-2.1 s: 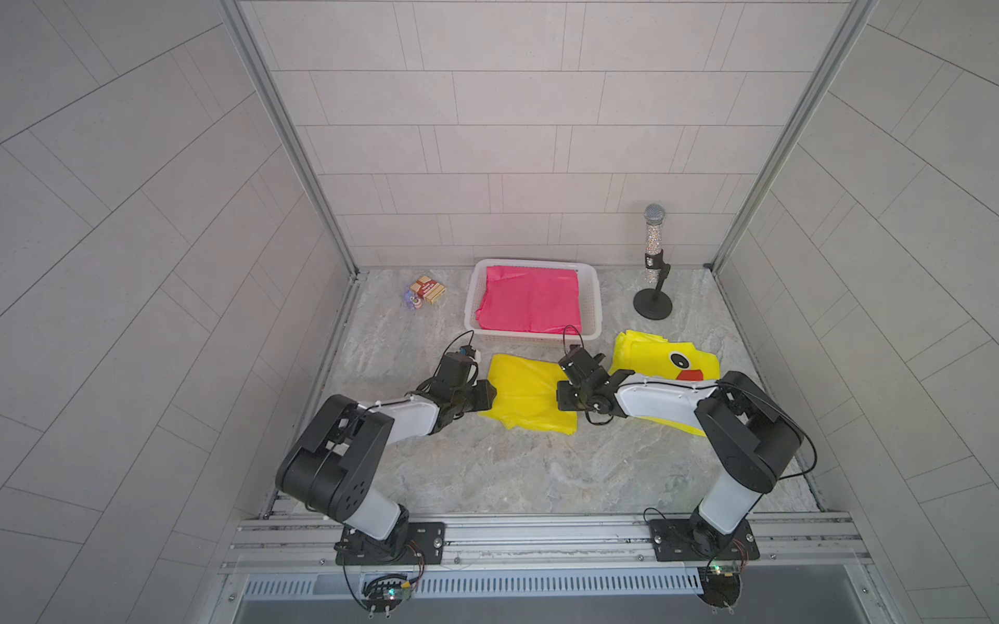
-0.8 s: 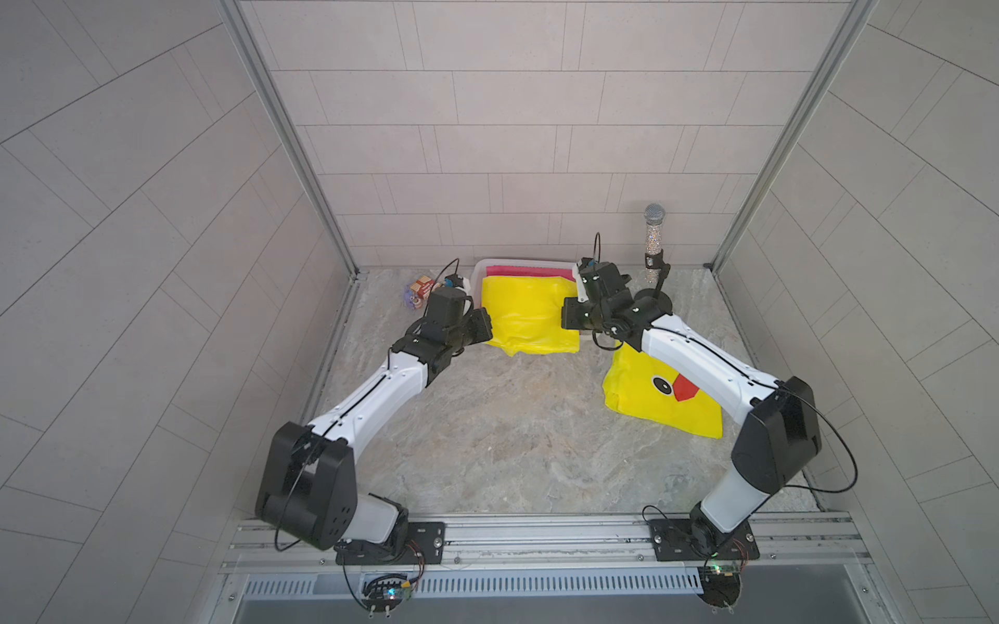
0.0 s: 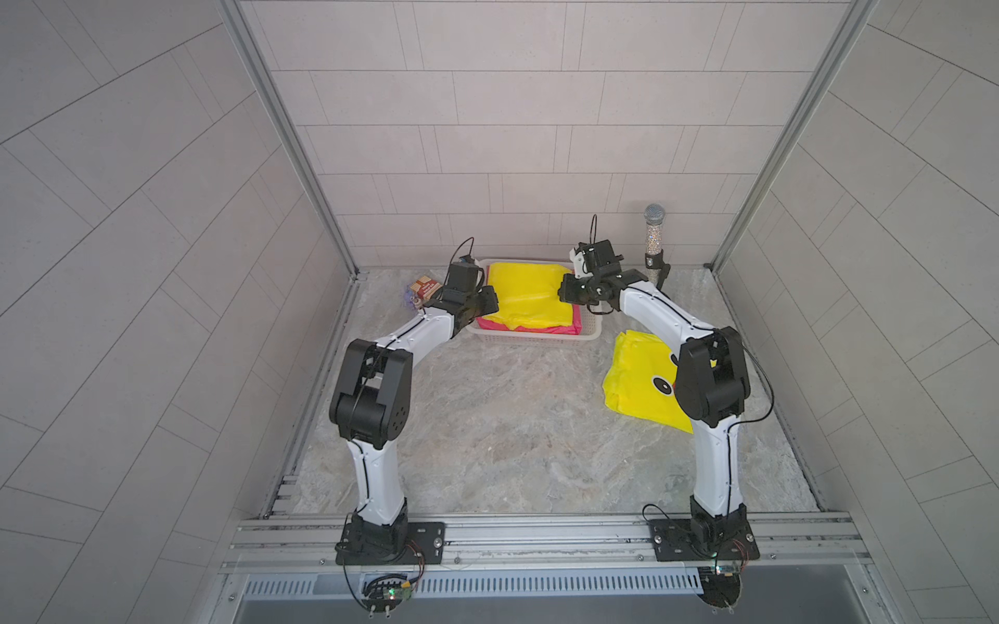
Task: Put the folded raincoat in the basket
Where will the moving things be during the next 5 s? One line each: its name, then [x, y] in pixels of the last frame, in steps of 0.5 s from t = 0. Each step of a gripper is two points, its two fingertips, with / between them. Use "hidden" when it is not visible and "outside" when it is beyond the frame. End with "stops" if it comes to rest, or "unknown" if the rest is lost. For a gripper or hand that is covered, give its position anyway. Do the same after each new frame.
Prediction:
yellow duck-face folded raincoat: [663, 384] [663, 384] [663, 384] [663, 384] [663, 384] [656, 390] [656, 390] [642, 395] [593, 413] [581, 415] [579, 415]
left gripper: [498, 300]/[496, 304] [506, 295]/[496, 304] [498, 290]/[490, 301] [493, 335]/[485, 345] [509, 346]/[499, 356] [506, 353]/[496, 362] [504, 362]/[495, 370] [504, 370]/[495, 378] [499, 385]/[492, 393] [516, 391]/[507, 398] [534, 388]/[523, 397]
right gripper: [559, 289]/[560, 293] [556, 290]/[564, 298] [609, 296]/[613, 306] [645, 370]/[648, 381] [626, 376]/[629, 387] [615, 402]/[618, 412] [638, 374]/[642, 385] [612, 388]/[615, 396] [562, 409]/[565, 417] [576, 389]/[581, 400] [623, 407]/[630, 415]

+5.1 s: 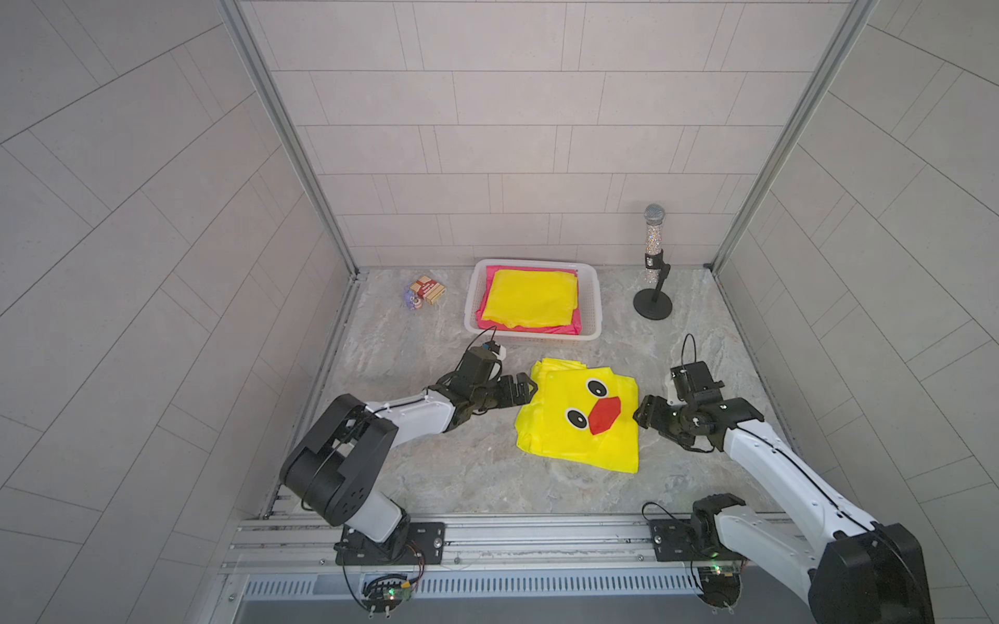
yellow duck-face folded raincoat: [579, 415] [579, 415] [579, 415] [578, 415] [575, 416] [570, 410] [564, 396] [554, 363] [544, 328] [536, 315] [530, 297]
left gripper: [537, 387]/[526, 396] [545, 393]/[534, 402] [551, 397]/[539, 405] [553, 398]/[541, 406] [548, 400]/[540, 406] [538, 398]/[535, 402] [529, 390]/[528, 395] [519, 355]/[517, 360] [511, 323]/[509, 328] [504, 309]/[502, 314] [502, 285]/[500, 290]
right gripper: [634, 412]/[642, 420] [627, 423]/[635, 429] [620, 416]/[630, 423] [614, 413]/[625, 420] [614, 416]/[620, 422] [613, 409]/[614, 414] [604, 387]/[606, 392] [593, 353]/[595, 357] [580, 316]/[582, 321] [567, 300]/[569, 305] [564, 287]/[567, 291]

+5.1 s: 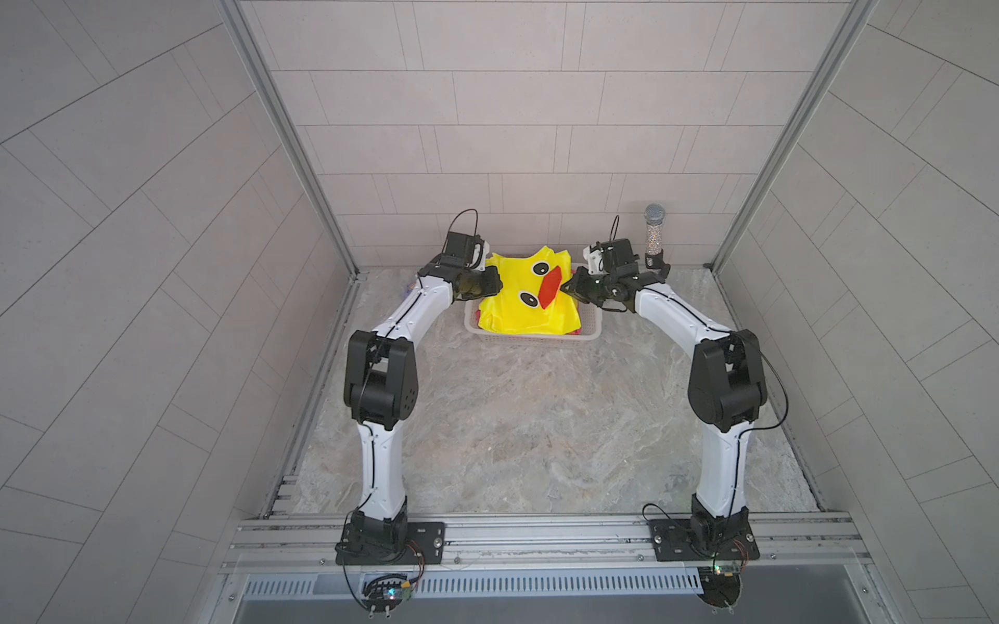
left gripper: [501, 281]/[499, 285] [509, 279]/[501, 287] [503, 285]/[493, 295] [478, 301]/[473, 313] [446, 324]/[454, 343] [448, 322]/[457, 342] [451, 325]/[460, 346] [432, 334]/[452, 345] [364, 359]/[427, 339] [361, 385]/[422, 367] [368, 369]/[426, 355]
right gripper: [564, 284]/[567, 289] [561, 288]/[570, 294] [573, 292]/[582, 299] [594, 293]/[602, 303] [599, 294]/[605, 306] [558, 286]/[564, 296] [543, 299]/[549, 306] [560, 310]/[565, 319] [608, 312]/[614, 329] [643, 362]/[710, 365] [641, 356]/[705, 359]

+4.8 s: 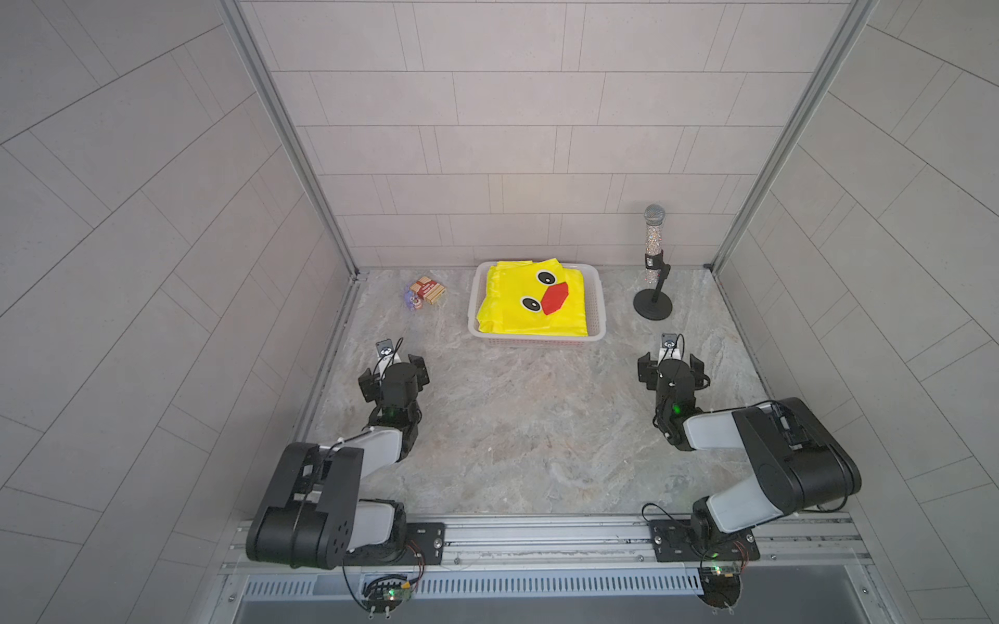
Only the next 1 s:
left gripper: [364, 378]/[423, 360] [375, 357]/[431, 348] [376, 359]/[434, 351]

